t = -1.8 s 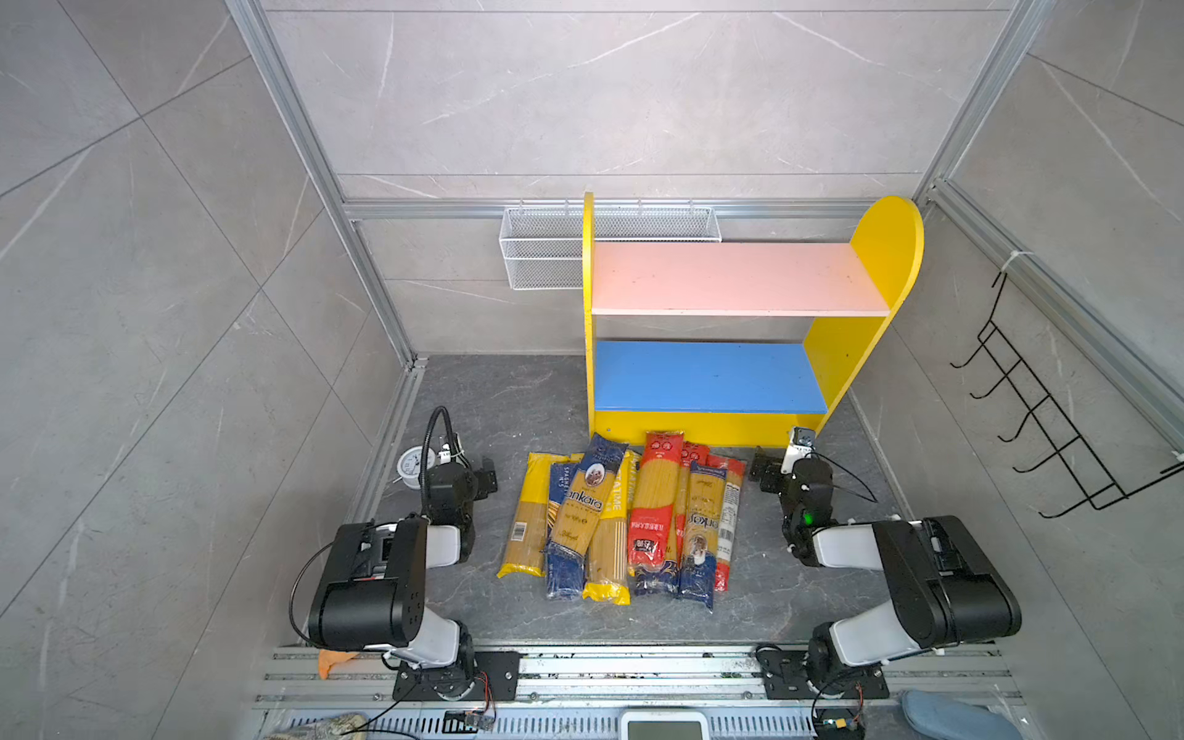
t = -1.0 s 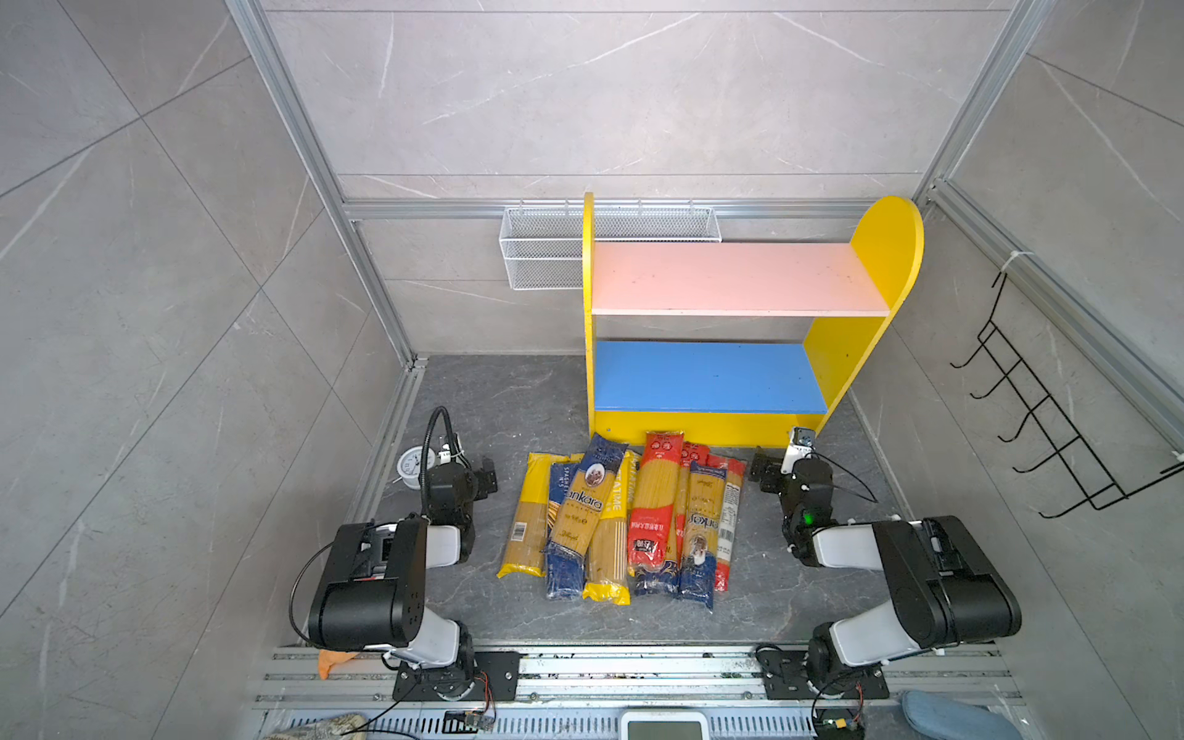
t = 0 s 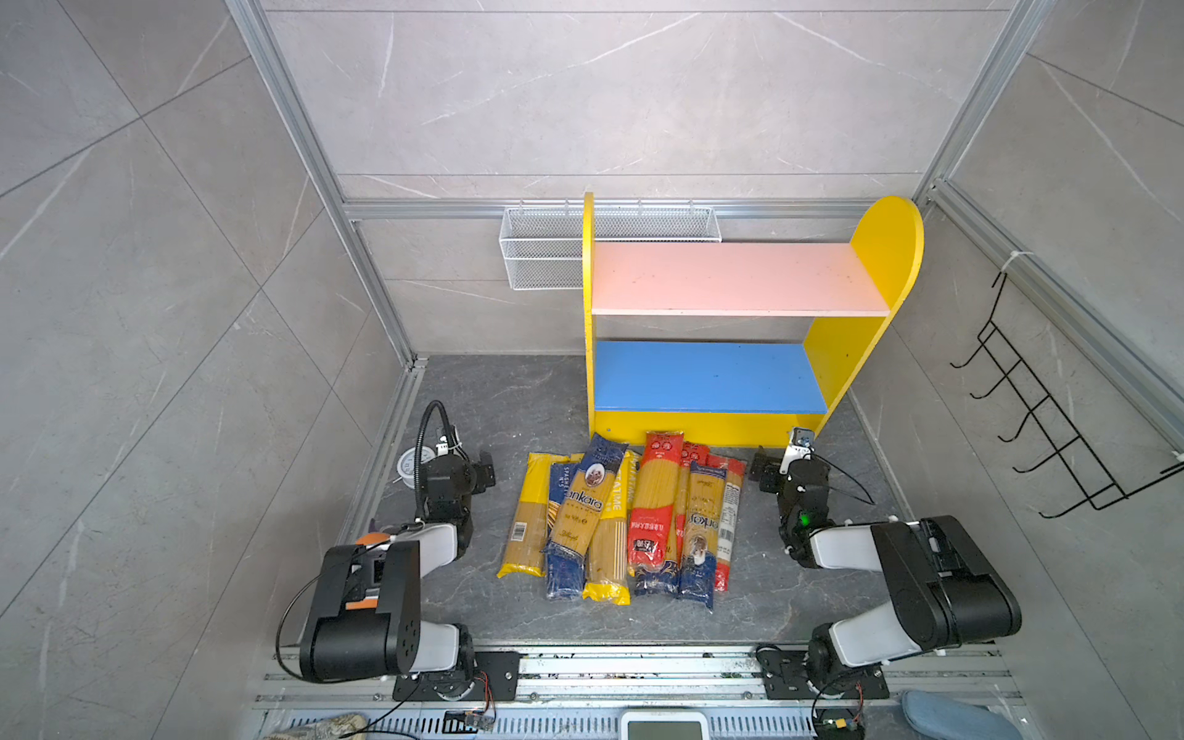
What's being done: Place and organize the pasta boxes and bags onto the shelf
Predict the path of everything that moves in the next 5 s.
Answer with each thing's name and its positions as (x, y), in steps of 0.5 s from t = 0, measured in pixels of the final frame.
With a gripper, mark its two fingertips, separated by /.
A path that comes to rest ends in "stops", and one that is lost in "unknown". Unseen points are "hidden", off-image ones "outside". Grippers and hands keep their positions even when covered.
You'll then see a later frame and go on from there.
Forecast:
red spaghetti bag: (655, 501) (655, 501) (655, 501) (655, 501) (655, 501) (655, 501) (655, 501) (652, 499) (667, 501) (687, 495) (698, 475)
robot's left gripper: (437, 459)/(481, 451) (457, 443)/(503, 438) (501, 435)/(550, 435) (537, 445)/(588, 451) (546, 457)/(596, 466) (536, 468)/(586, 475) (520, 473)/(572, 477) (514, 475)/(566, 478) (511, 480)/(563, 482) (513, 477)/(566, 478) (517, 461)/(570, 461)
robot's right gripper: (760, 449)/(806, 456) (758, 442)/(805, 448) (747, 432)/(797, 441) (683, 496)/(733, 497) (642, 529)/(691, 525) (628, 533)/(676, 531) (638, 531)/(679, 530) (648, 529)/(668, 528) (666, 532)/(674, 531) (687, 529)/(696, 528) (704, 512)/(713, 510)

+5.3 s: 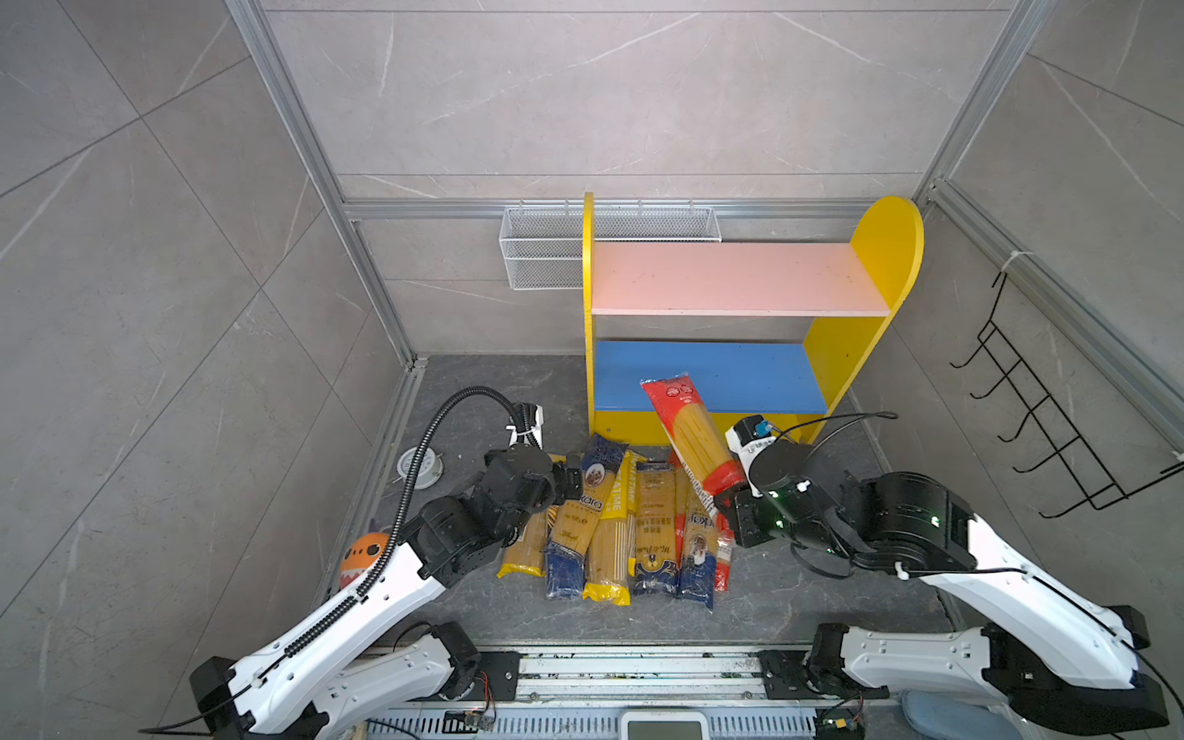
red spaghetti bag: (703, 459) (694, 370) (677, 276) (638, 250) (618, 242) (614, 270) stops
robot's left gripper: (524, 450)/(578, 451) (529, 445)/(583, 446) (525, 443)/(579, 443) (517, 440)/(573, 442) (514, 434)/(570, 437) (512, 434)/(569, 437) (505, 435)/(562, 437) (511, 448)/(566, 449) (522, 483)/(573, 482) (530, 496)/(578, 494) (548, 515)/(593, 512)
robot's right gripper: (717, 500)/(726, 497) (710, 422)/(721, 419) (674, 324)/(685, 323) (632, 292)/(640, 293) (609, 287)/(619, 289) (601, 268)/(629, 276) (621, 264)/(658, 272) (658, 355)/(707, 356) (677, 487)/(724, 486) (694, 536)/(740, 540) (684, 560)/(728, 564)

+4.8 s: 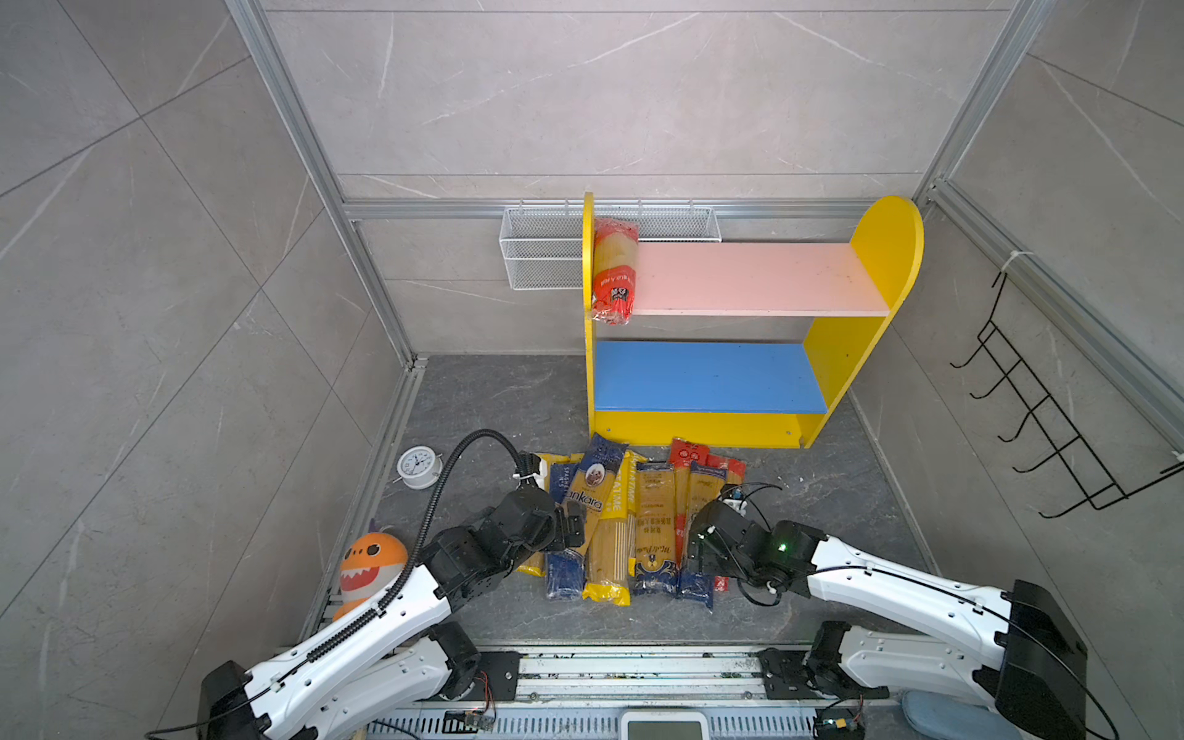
blue Ankara spaghetti bag: (701, 535) (701, 535) (704, 531) (717, 535) (739, 504) (741, 437) (700, 323) (693, 244) (678, 248) (663, 265) (658, 272)
robot's left gripper: (540, 510)/(587, 507) (559, 520)/(604, 519) (566, 516)/(611, 516) (563, 508)/(609, 508) (559, 499)/(606, 501) (575, 468)/(625, 472) (571, 461)/(622, 468) (562, 454)/(614, 464) (565, 447)/(617, 458) stops
robot's right gripper: (689, 549)/(734, 554) (680, 563)/(723, 568) (690, 566)/(717, 569) (709, 573)/(725, 575) (725, 543)/(742, 543) (737, 487)/(754, 486) (675, 365)/(695, 362) (673, 294)/(692, 296) (658, 282)/(672, 287) (638, 272)/(670, 284) (638, 262)/(677, 275)

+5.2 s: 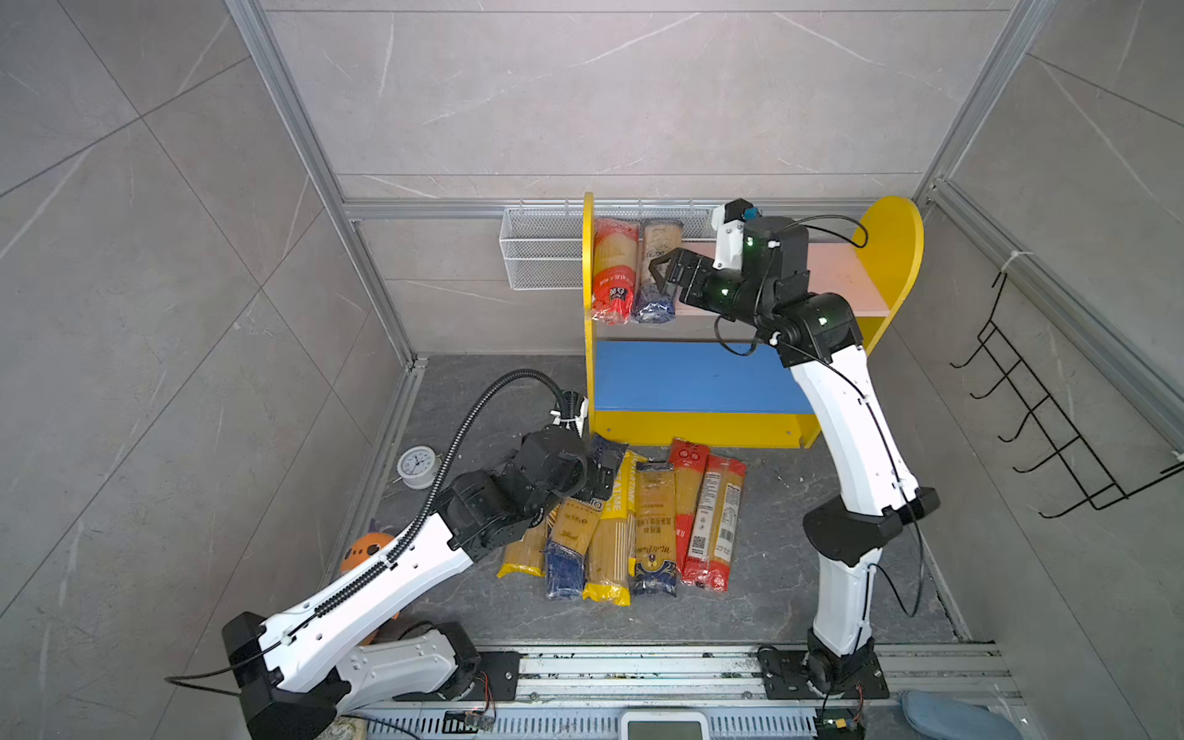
blue-ended spaghetti bag: (653, 527) (653, 527) (653, 527) (653, 527) (652, 527) (651, 523) (660, 520) (670, 516) (715, 471) (753, 414) (746, 299)
robot's left gripper: (560, 441)/(613, 453) (534, 469)/(586, 476) (513, 505)/(563, 506) (518, 511)/(568, 512) (520, 512)/(570, 512) (519, 511)/(568, 512) (521, 510)/(571, 513) (524, 503)/(574, 506) (544, 484)/(595, 488) (566, 466)/(616, 471) (569, 458)/(619, 466)
robot's right gripper: (651, 265)/(692, 278) (687, 349)/(731, 355) (667, 502)/(712, 499) (646, 544)/(690, 541) (637, 566)/(678, 559) (647, 564)/(663, 562) (655, 566)/(671, 564) (668, 557)/(684, 554) (714, 528)/(731, 526) (750, 477)/(768, 473) (724, 362)/(745, 361)

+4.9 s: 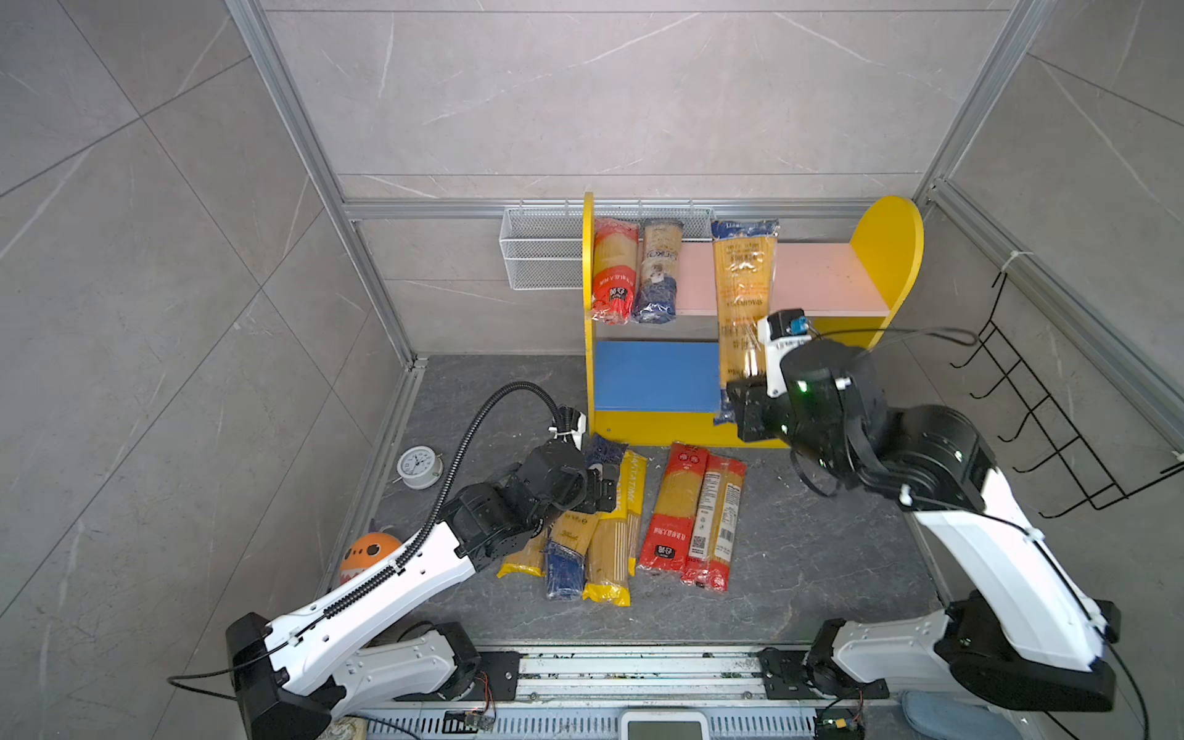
blue-ended spaghetti bag: (746, 322) (747, 207) (713, 238) (701, 263) stops
robot's left gripper: (569, 461)/(619, 468) (568, 452)/(619, 462) (561, 448)/(613, 459) (564, 446)/(616, 458) (558, 446)/(610, 456) (541, 472)/(592, 478) (542, 506)/(589, 510) (558, 506)/(605, 510) (560, 498)/(607, 506) (558, 483)/(606, 495) (549, 480)/(597, 495)
robot's right gripper: (729, 386)/(750, 383) (720, 273)/(738, 276) (691, 287)/(705, 291) (681, 276)/(713, 286) (692, 278)/(733, 289) (722, 350)/(767, 358) (723, 480)/(766, 488) (680, 526)/(723, 531) (655, 535)/(698, 537) (645, 534)/(688, 537) (653, 533)/(680, 535)

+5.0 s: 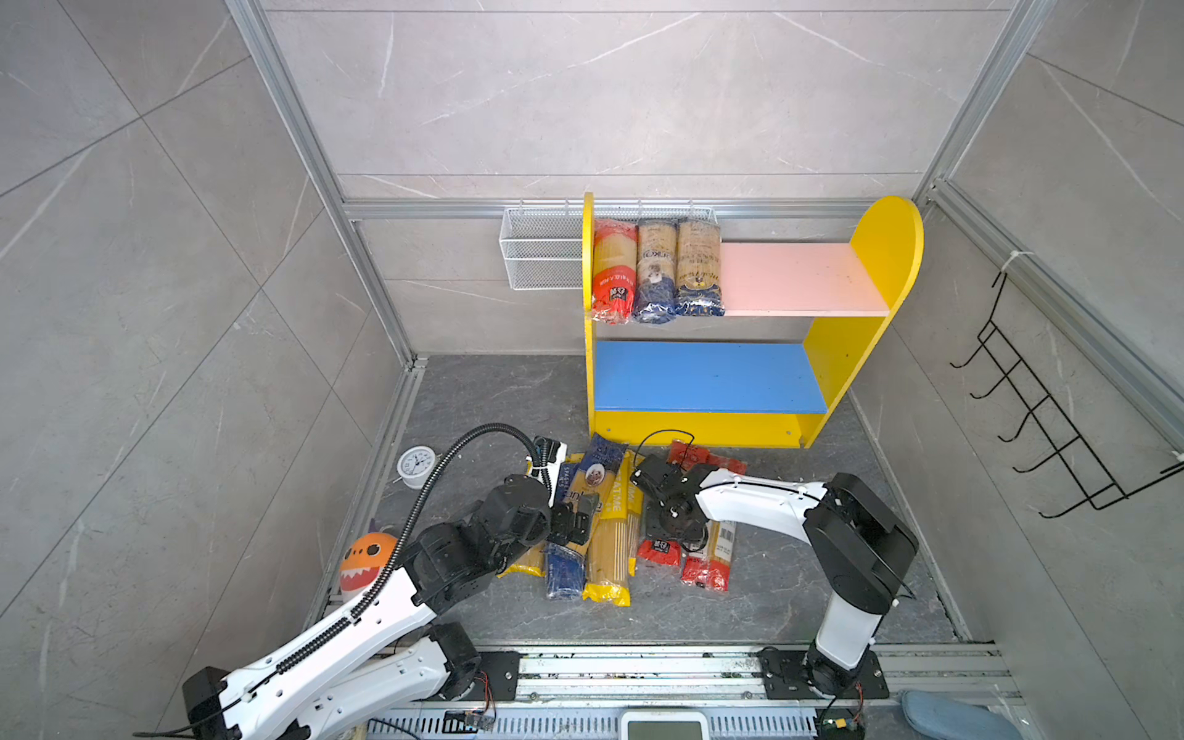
red spaghetti bag: (673, 505) (682, 507) (694, 507) (738, 483) (766, 422) (771, 296) (764, 267) (755, 250) (742, 272) stops
robot's left gripper: (549, 480)/(597, 495) (537, 479)/(586, 494) (538, 480)/(587, 495) (546, 479)/(595, 493) (556, 466)/(605, 480) (546, 462)/(596, 475) (548, 451)/(600, 466) (550, 449)/(603, 464) (543, 450)/(596, 464) (523, 475)/(575, 486) (544, 500)/(591, 511)
robot's right gripper: (653, 533)/(680, 535) (659, 537)/(670, 538) (686, 541)/(698, 541) (734, 524)/(746, 524) (759, 472)/(772, 471) (760, 348)/(775, 348) (763, 293)/(775, 295) (737, 283)/(756, 287) (740, 279)/(789, 292) (765, 380)/(816, 392) (728, 514)/(775, 527)

